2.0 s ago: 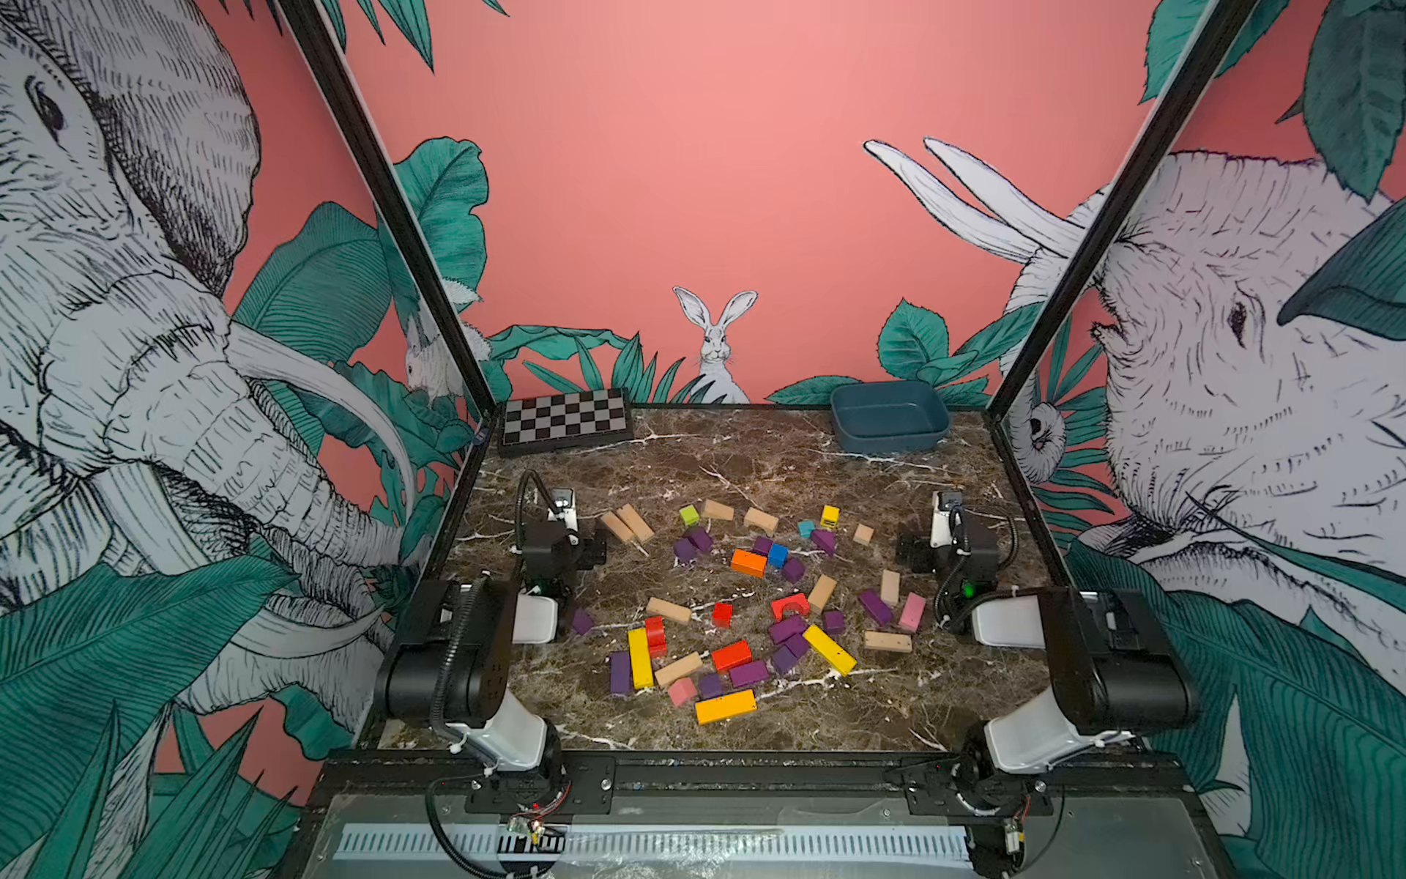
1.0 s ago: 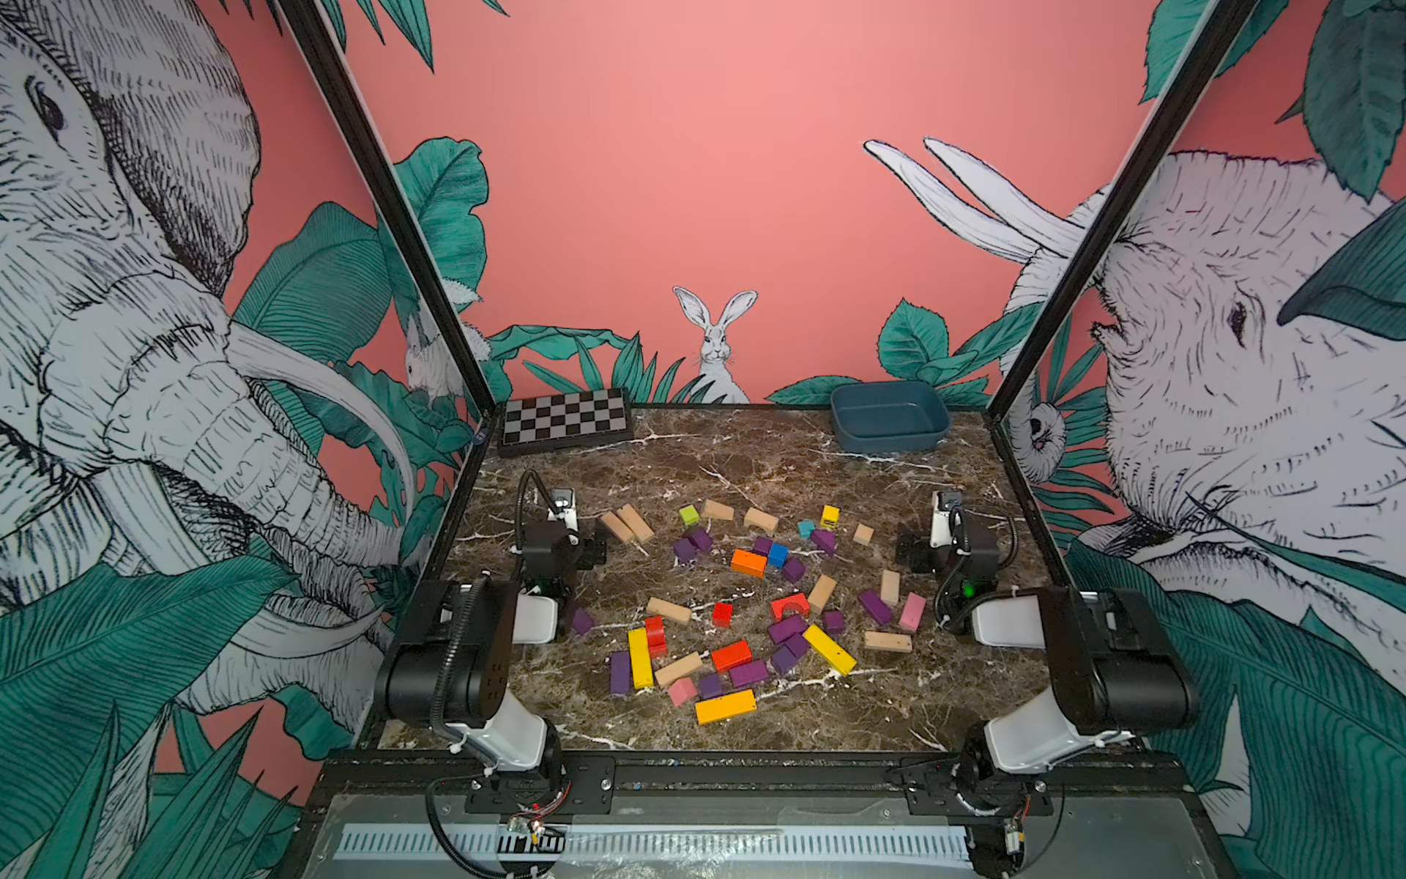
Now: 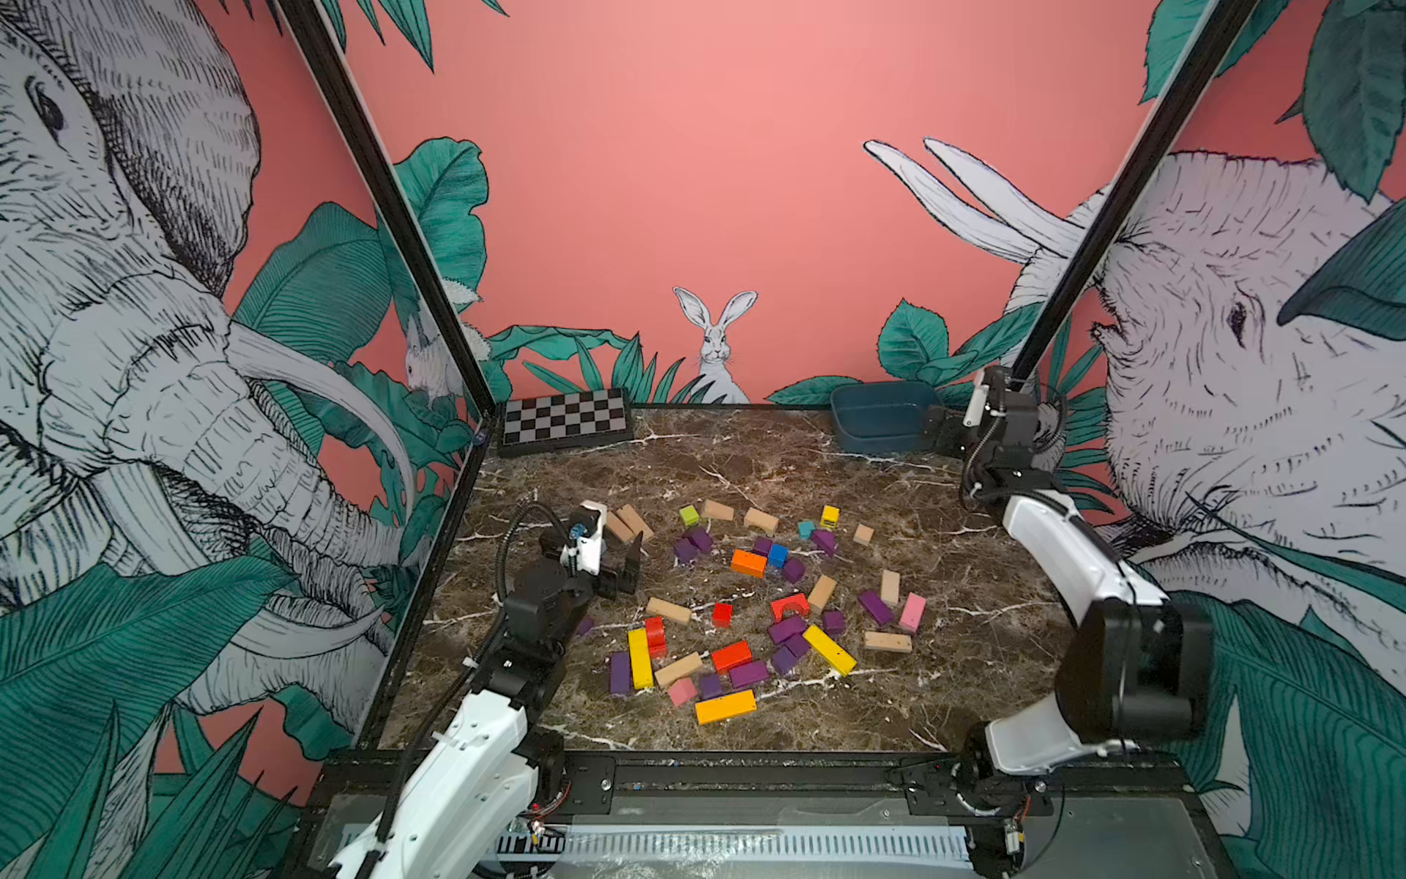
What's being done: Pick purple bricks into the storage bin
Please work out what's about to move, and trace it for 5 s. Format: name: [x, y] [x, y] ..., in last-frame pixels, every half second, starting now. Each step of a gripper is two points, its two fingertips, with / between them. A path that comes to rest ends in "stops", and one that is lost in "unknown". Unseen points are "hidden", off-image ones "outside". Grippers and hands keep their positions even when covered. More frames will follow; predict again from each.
teal storage bin: [887, 418] [887, 418] [887, 418] [882, 419] [853, 426] [821, 423] [789, 420] [775, 437] [767, 446] stops
left gripper: [578, 534]/[639, 549] [598, 560]/[655, 580] [598, 578]/[655, 598] [598, 581]/[655, 600] [598, 583]/[655, 603] [598, 587]/[655, 607] stops
right gripper: [927, 422]/[958, 411] [899, 422]/[929, 409] [892, 429]/[923, 422] [891, 437]/[907, 431] [875, 447]/[886, 442] [825, 461]/[836, 457] [776, 475]/[787, 472] [754, 493]/[766, 490] [765, 473]/[780, 466] [793, 397]/[819, 389] [801, 431]/[823, 423]

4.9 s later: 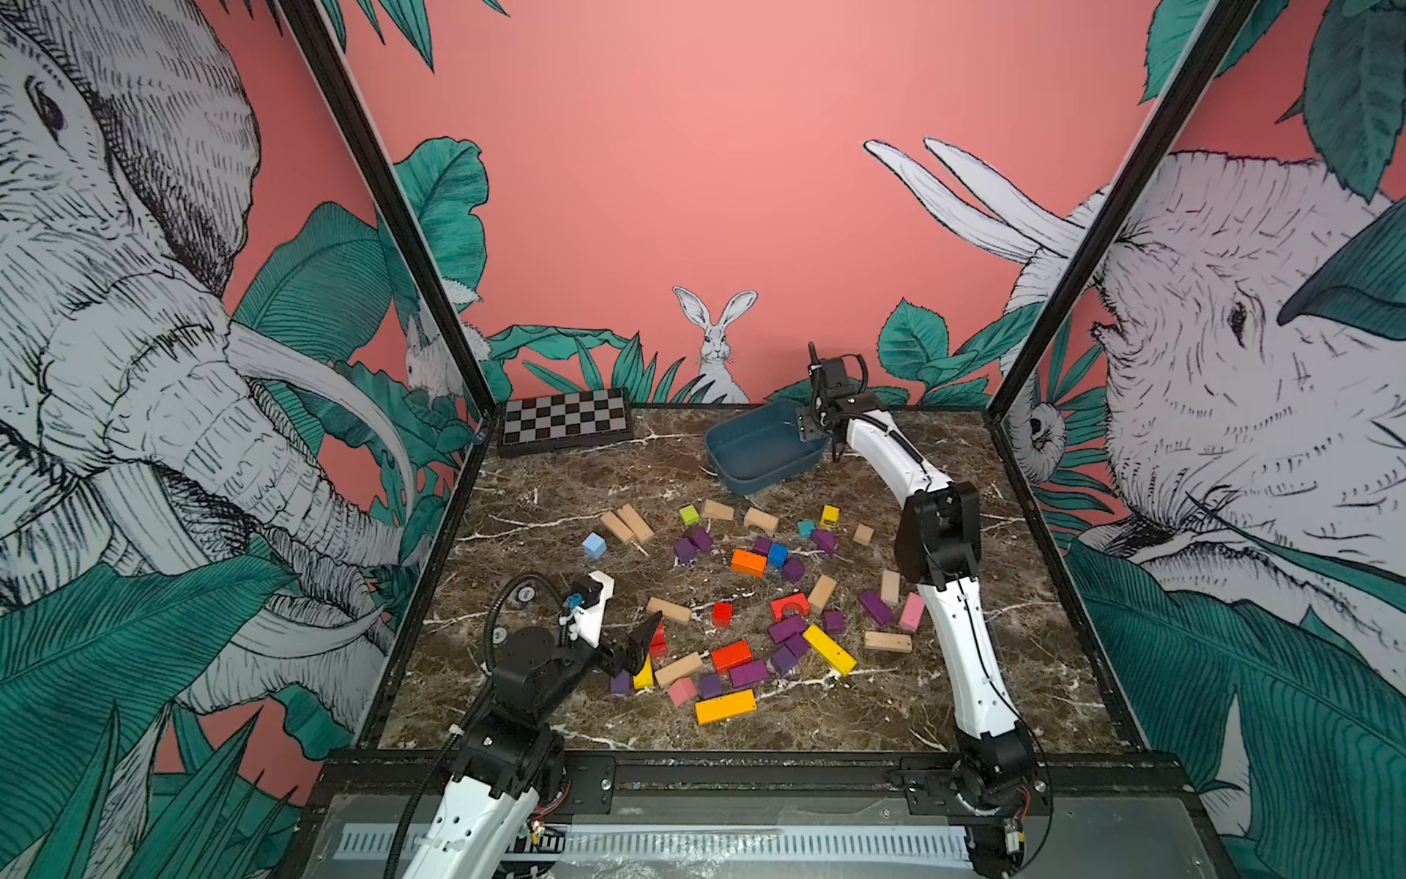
teal storage bin: [767, 446] [769, 445] [772, 443] [778, 441] [776, 445] [771, 451] [772, 459] [781, 469] [781, 475] [763, 463] [760, 457]
right gripper: [800, 431]/[824, 422] [805, 432]/[821, 426] [811, 434]/[822, 430] [825, 441]/[836, 438] [828, 450]/[839, 450] [825, 456]/[836, 456] [824, 456]/[835, 454] [829, 454]/[840, 450] [830, 454]/[841, 450] [817, 459]/[828, 459] [811, 466]/[830, 464]

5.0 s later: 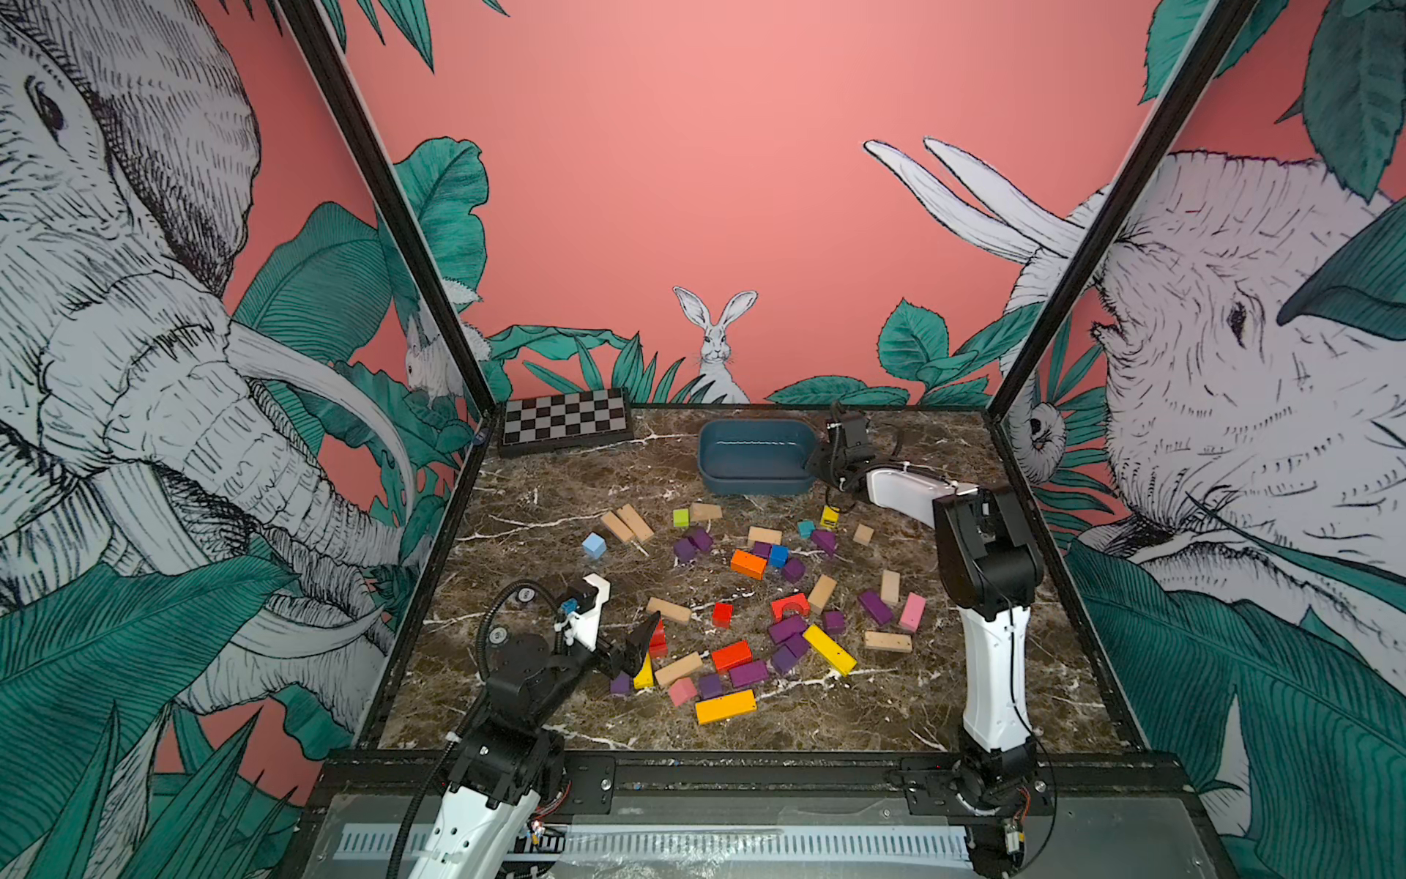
right gripper: [811, 466]/[830, 464] [828, 468]/[857, 464] [817, 554]/[839, 538] [812, 543]/[830, 532] [811, 536]/[827, 525] [814, 534]/[830, 523] [789, 465]/[804, 456] [779, 450]/[794, 441] stops

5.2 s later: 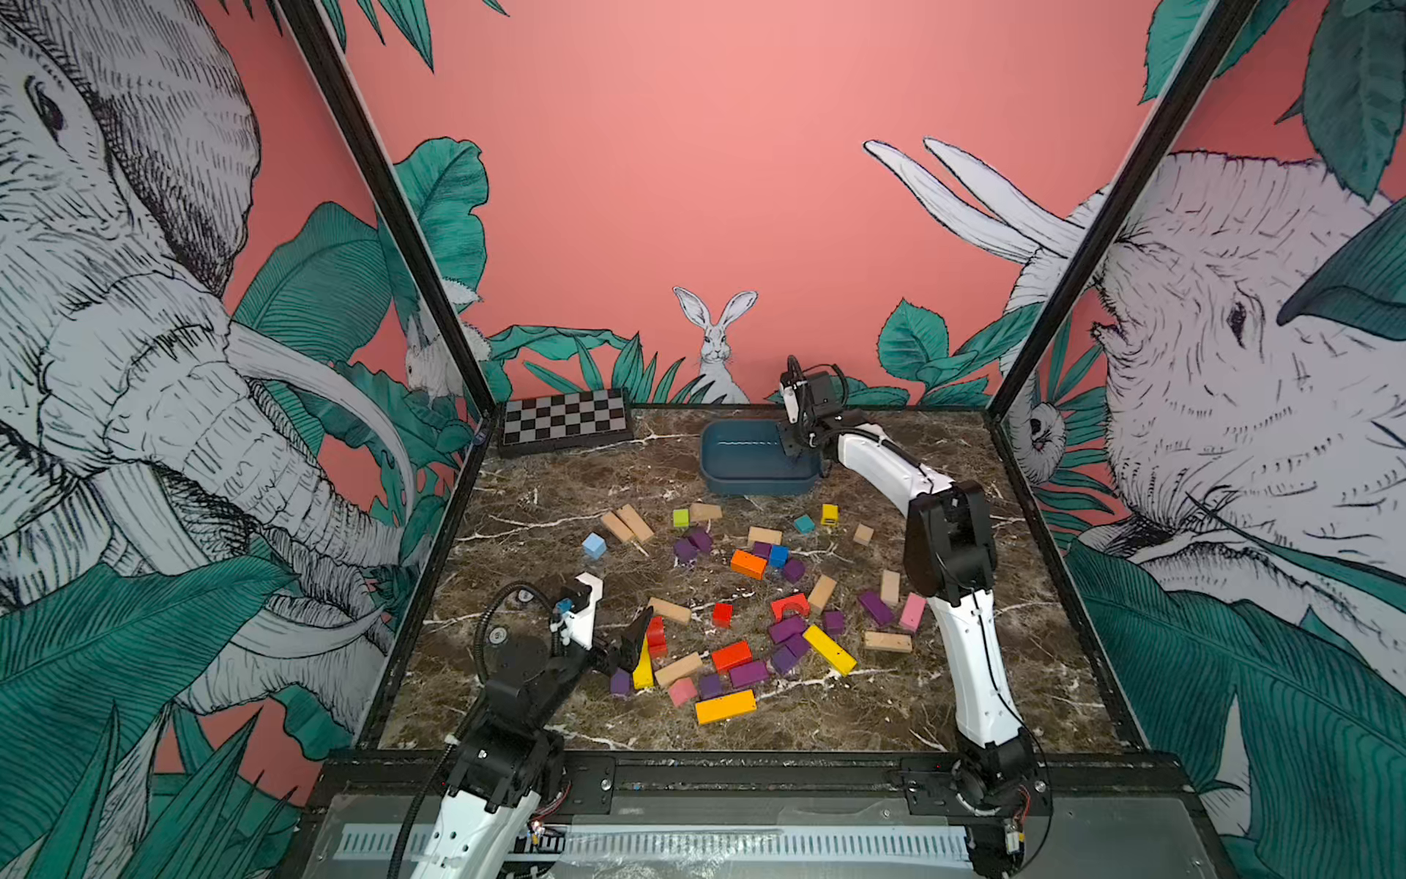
right gripper: [784, 446]/[806, 435] [835, 508]/[857, 494] [852, 564]/[875, 552] [866, 610]/[889, 599] [865, 613]/[885, 603] [861, 605]/[878, 596] [855, 585]/[872, 576] [801, 489]/[819, 481] [772, 466]/[790, 458] stops

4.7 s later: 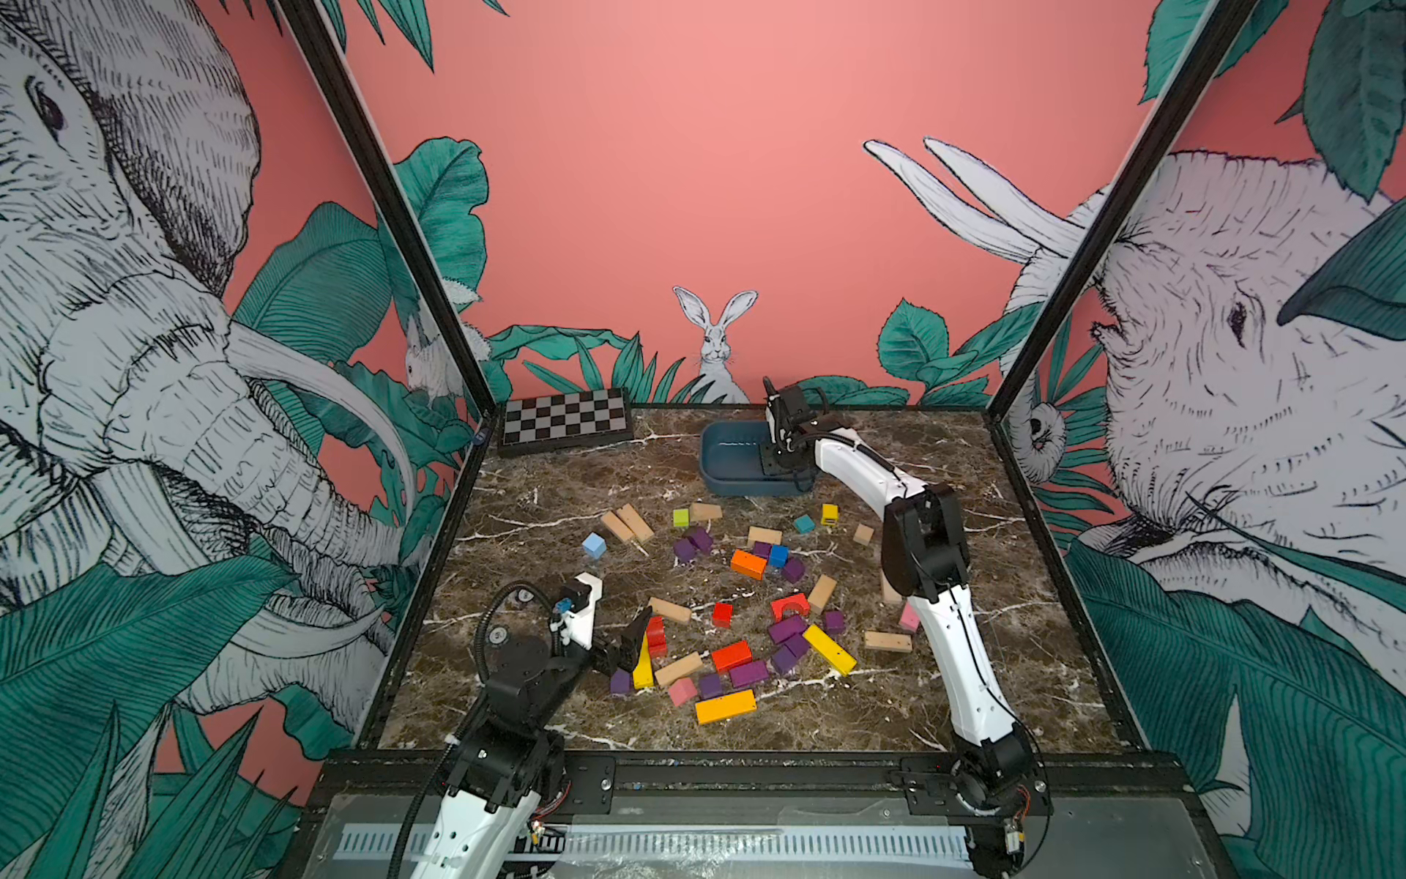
right gripper: [764, 468]/[782, 459] [769, 465]/[791, 455] [776, 457]/[799, 446] [790, 473]/[812, 461] [818, 551]/[840, 537] [838, 617]/[860, 602] [828, 622]/[850, 609] [824, 628]/[841, 615] [826, 607]/[843, 595] [829, 586]/[845, 575] [834, 559]/[849, 547]

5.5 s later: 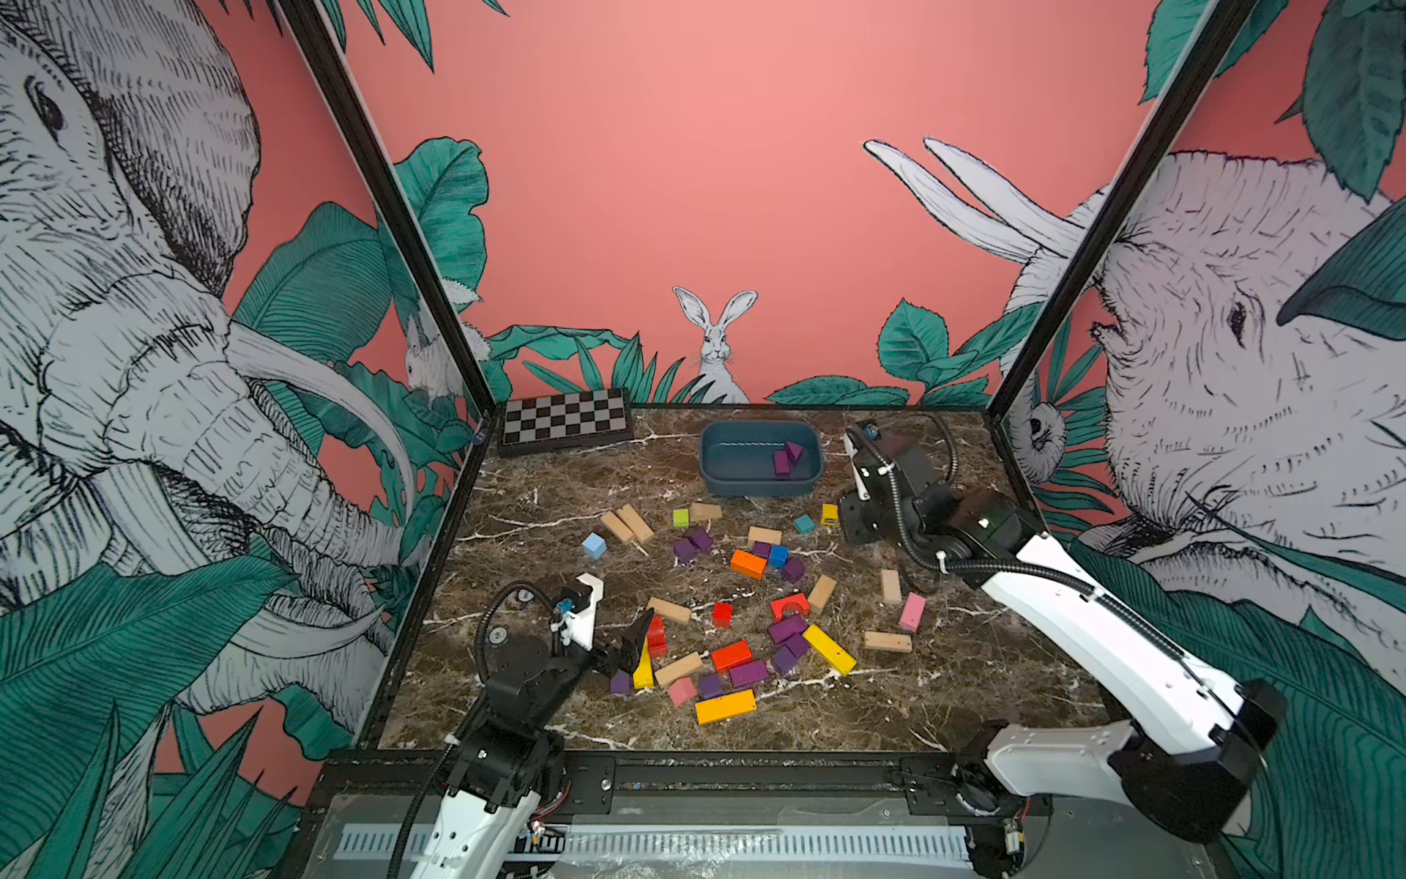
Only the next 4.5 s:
right gripper: [841, 525]/[857, 512] [796, 482]/[811, 472] [771, 455]/[786, 446] [759, 452]/[775, 443] [756, 451]/[774, 442] [761, 459]/[783, 447] [780, 481]/[802, 468] [776, 563]/[800, 549] [779, 580]/[801, 565] [791, 574]/[809, 561]

